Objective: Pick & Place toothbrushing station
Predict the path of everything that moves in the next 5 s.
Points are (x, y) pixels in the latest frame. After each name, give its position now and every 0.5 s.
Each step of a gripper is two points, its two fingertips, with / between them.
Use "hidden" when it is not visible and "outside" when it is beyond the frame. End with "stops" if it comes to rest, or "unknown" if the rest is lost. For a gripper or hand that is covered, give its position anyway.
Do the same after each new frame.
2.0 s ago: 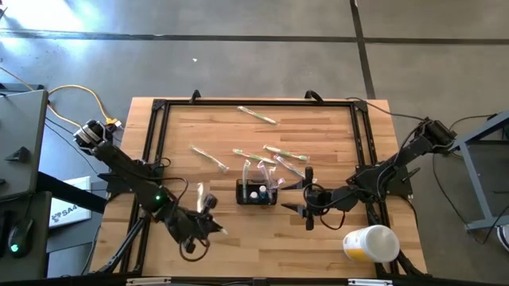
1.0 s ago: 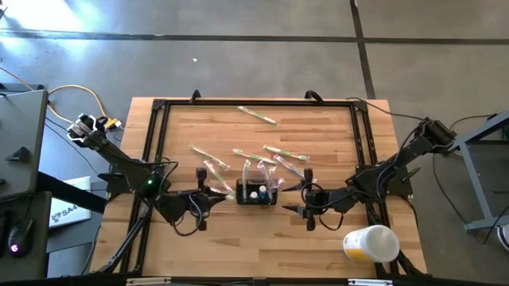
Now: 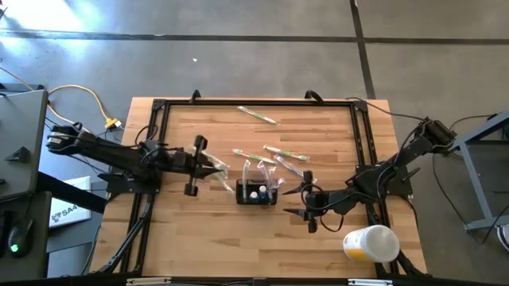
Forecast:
wrapped green toothbrush: (225, 174) (236, 175) (237, 175) (238, 175) (240, 177) (242, 179) (241, 179) (242, 181) stops
robot's left gripper: (223, 169)/(223, 169) (237, 173)/(237, 173) (239, 171)/(239, 171) (238, 172)/(238, 172) (243, 175)/(243, 175) (244, 175)/(244, 176) (242, 177)/(242, 177) (244, 178)/(244, 178) (247, 182)/(247, 182) stops

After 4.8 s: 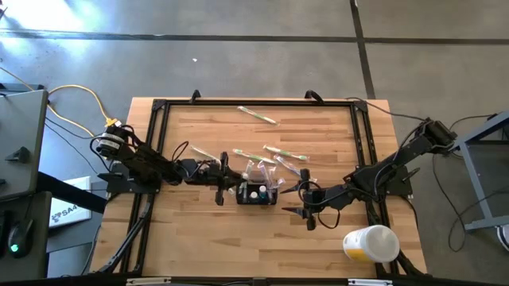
robot's left gripper: (247, 179)/(247, 181) (247, 176)/(247, 178) (247, 176)/(247, 179) (248, 179)/(248, 181) (253, 181)/(252, 183) (253, 179)/(252, 185) (251, 175)/(251, 182) (244, 170)/(244, 178) (232, 162)/(232, 173) (232, 159)/(232, 177) (231, 163)/(230, 180)
robot's right gripper: (281, 208)/(280, 194) (281, 208)/(280, 194) (281, 208)/(280, 194) (281, 208)/(280, 194) (281, 208)/(280, 194) (282, 208)/(280, 194) (282, 208)/(280, 194) (282, 208)/(280, 194) (282, 207)/(280, 193) (290, 187)/(292, 174) (304, 179)/(307, 168)

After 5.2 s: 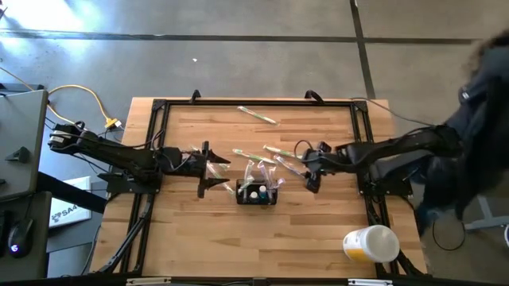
wrapped purple toothbrush: (294, 168) (294, 168) (294, 168) (295, 168) (301, 166) (309, 165) (308, 172) (304, 190) (296, 205) (286, 203) (285, 200)
robot's left gripper: (231, 163)/(230, 180) (230, 166)/(229, 182) (229, 167)/(228, 182) (228, 168)/(228, 183) (228, 168)/(228, 183) (230, 169)/(228, 184) (231, 172)/(225, 189) (235, 186)/(230, 205) (265, 195)/(261, 215) (277, 197)/(273, 218) (279, 194)/(275, 213)
robot's right gripper: (301, 174)/(305, 164) (295, 174)/(300, 164) (293, 174)/(299, 163) (296, 171)/(300, 165) (302, 167)/(302, 166) (310, 165)/(310, 165) (308, 173)/(308, 172) (303, 188)/(303, 188) (285, 206)/(285, 206) (279, 200)/(279, 200) (278, 198)/(278, 198)

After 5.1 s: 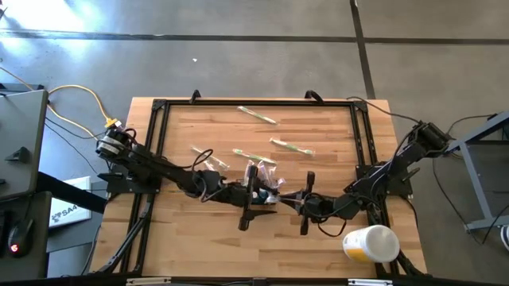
wrapped purple toothbrush: (285, 199) (285, 199) (284, 199) (280, 197) (261, 193) (242, 190) (240, 184) (239, 179) (239, 179) (240, 182) (240, 184)
robot's left gripper: (280, 194)/(277, 212) (279, 196)/(278, 208) (279, 201)/(279, 202) (277, 200)/(277, 201) (260, 198)/(260, 199) (239, 189)/(239, 190) (242, 175)/(242, 176) (241, 174)/(241, 174) (243, 178)/(243, 178) stops
robot's right gripper: (278, 198)/(278, 197) (278, 198)/(278, 197) (278, 198)/(278, 197) (282, 198)/(285, 188) (294, 193)/(303, 178) (294, 188)/(303, 174) (293, 186)/(302, 172) (293, 186)/(302, 172) (287, 184)/(295, 170) stops

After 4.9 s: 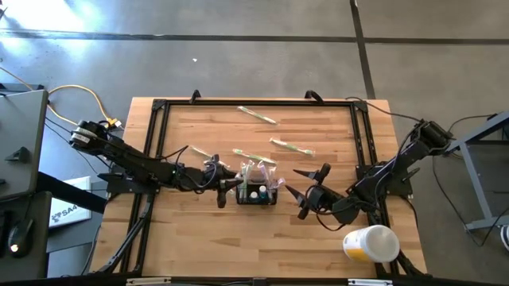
wrapped pink toothbrush: (210, 158) (210, 158) (210, 158) (210, 158) (210, 158) (210, 158) (210, 158) (210, 161) (207, 162) (198, 157) (198, 163)
robot's left gripper: (243, 177)/(244, 182) (244, 172)/(245, 180) (245, 167)/(246, 177) (208, 143)/(210, 152) (214, 150)/(214, 158) (216, 152)/(216, 160) (217, 156)/(217, 163) (214, 162)/(214, 166) (212, 163)/(212, 163) (208, 154)/(208, 154) (209, 155)/(209, 155)
robot's right gripper: (286, 185)/(293, 170) (286, 185)/(293, 170) (287, 185)/(294, 171) (287, 185)/(294, 171) (285, 190)/(291, 175) (285, 190)/(290, 175) stops

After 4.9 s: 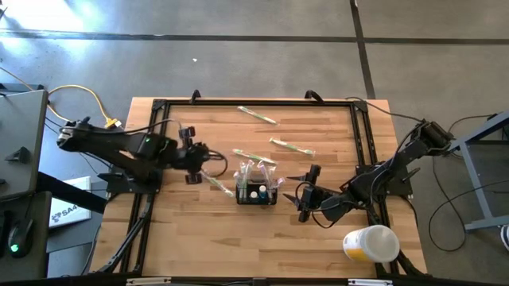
wrapped pink toothbrush: (193, 160) (212, 177) (224, 197) (239, 211) (254, 210) (270, 210) (275, 211) (277, 213) (283, 209) (278, 197) (276, 192)
robot's left gripper: (207, 153)/(207, 153) (223, 176)/(223, 176) (231, 195)/(231, 195) (249, 217)/(249, 217) (270, 214)/(270, 214) (279, 210)/(279, 210) (279, 211)/(279, 211) (279, 213)/(277, 220) (277, 207)/(275, 219) (258, 189)/(258, 201) (254, 192)/(254, 203)
robot's right gripper: (283, 193)/(287, 178) (283, 193)/(287, 178) (282, 208)/(283, 192) (278, 214)/(277, 196) (278, 221)/(275, 203) (277, 221)/(274, 204) (276, 213)/(275, 211) (276, 212)/(276, 211) (284, 208)/(284, 207) (278, 197)/(278, 196) (276, 188)/(276, 187)

